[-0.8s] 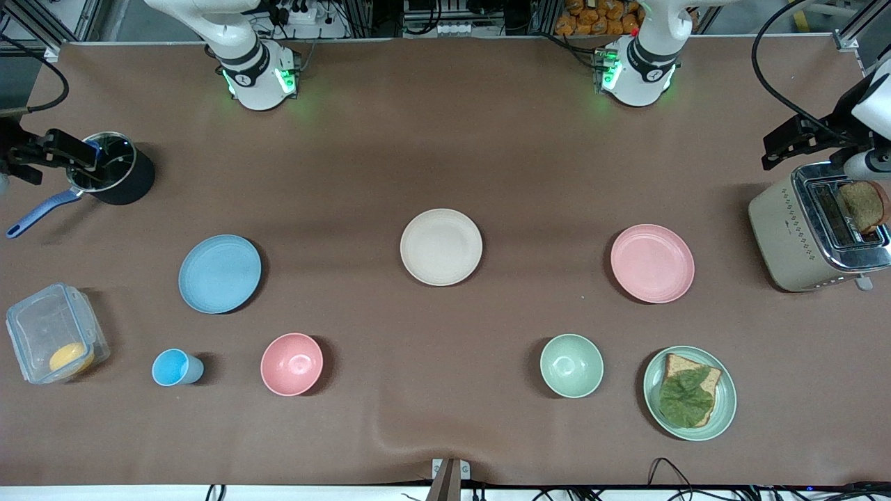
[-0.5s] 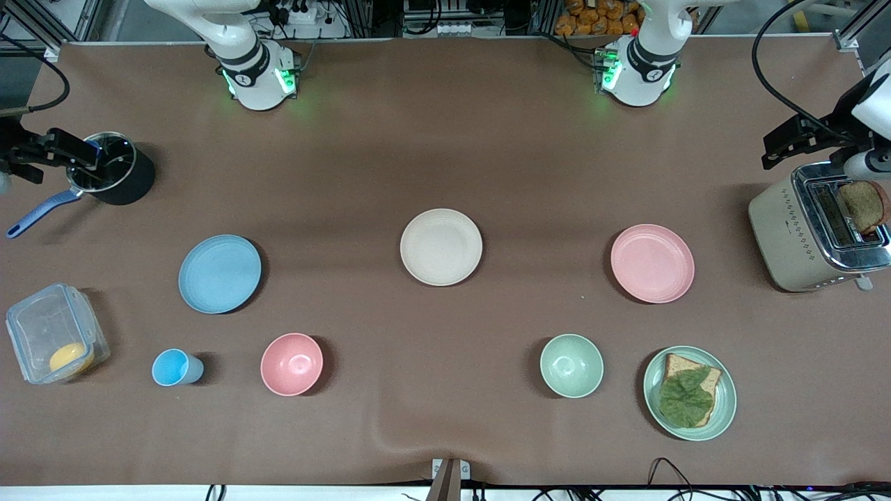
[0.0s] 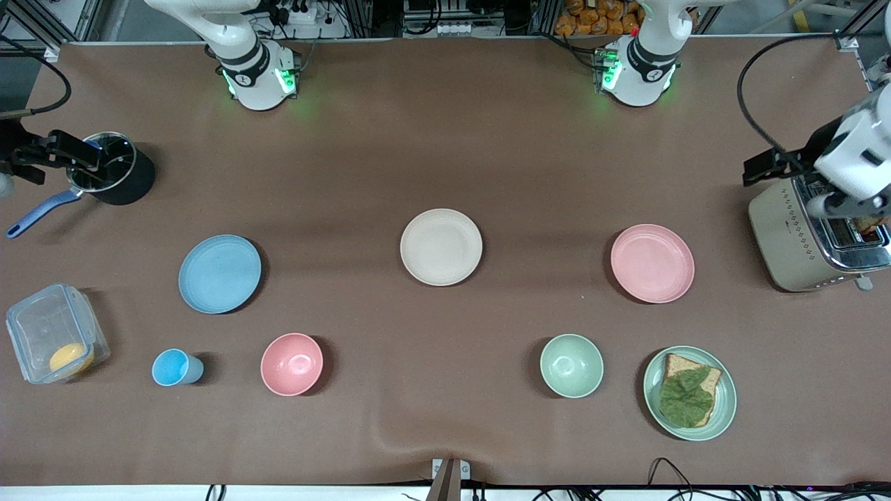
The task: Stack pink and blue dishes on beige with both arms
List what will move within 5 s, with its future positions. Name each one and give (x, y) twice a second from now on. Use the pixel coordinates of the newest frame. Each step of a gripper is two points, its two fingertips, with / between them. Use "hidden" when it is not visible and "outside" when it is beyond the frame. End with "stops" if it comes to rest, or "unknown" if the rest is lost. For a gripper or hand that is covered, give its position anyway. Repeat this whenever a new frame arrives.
pink plate: (651, 263) (651, 263) (651, 263) (651, 263) (651, 263) (648, 264) (602, 244) (523, 233) (454, 227) (441, 235) (441, 242)
blue plate: (220, 273) (220, 273) (220, 273) (220, 273) (220, 273) (220, 273) (220, 273) (224, 268) (233, 260) (259, 249) (310, 243)
robot's left gripper: (746, 182)/(802, 180) (711, 236)/(755, 232) (684, 250)/(721, 245) (680, 257)/(707, 253) (683, 257)/(696, 255) (685, 257)/(687, 257) (651, 240)/(653, 240) (563, 228)/(565, 228) (488, 217)/(490, 216) (477, 225)/(479, 225) (478, 232)/(480, 232)
robot's right gripper: (47, 179)/(103, 175) (65, 166)/(114, 165) (113, 236)/(156, 233) (154, 258)/(191, 257) (164, 264)/(198, 265) (172, 268)/(198, 270) (185, 271)/(188, 271) (176, 268)/(177, 268) (195, 256)/(197, 256) (220, 246)/(221, 246) (284, 235)/(285, 235)

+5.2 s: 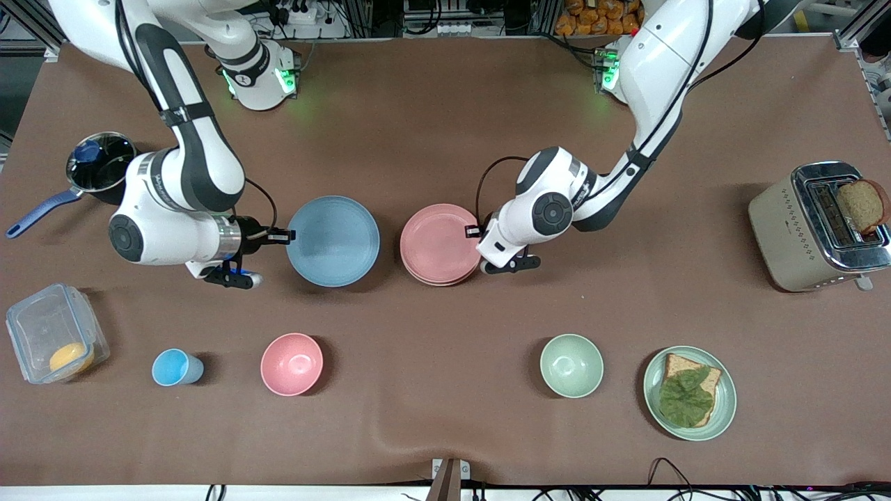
blue plate: (333, 241) (327, 242) (372, 238) (411, 236) (433, 234) (441, 238) stops
robot's left gripper: (478, 233)/(480, 232) (472, 234)/(484, 232) (496, 255)/(533, 250) (606, 244)/(652, 242) (682, 200)/(737, 201) (728, 175)/(787, 174) (737, 174)/(796, 172) (736, 173)/(795, 171) (734, 168)/(792, 166) (736, 164)/(795, 162) (743, 155)/(803, 153)
robot's right gripper: (292, 234)/(293, 234) (287, 235)/(288, 235) (318, 231)/(319, 231) (379, 215)/(380, 216) (403, 214)/(404, 214) (408, 218)/(409, 218) (405, 221)/(412, 226) (366, 218)/(392, 235) (252, 227)/(284, 237) (145, 213)/(186, 210) (83, 185)/(137, 180)

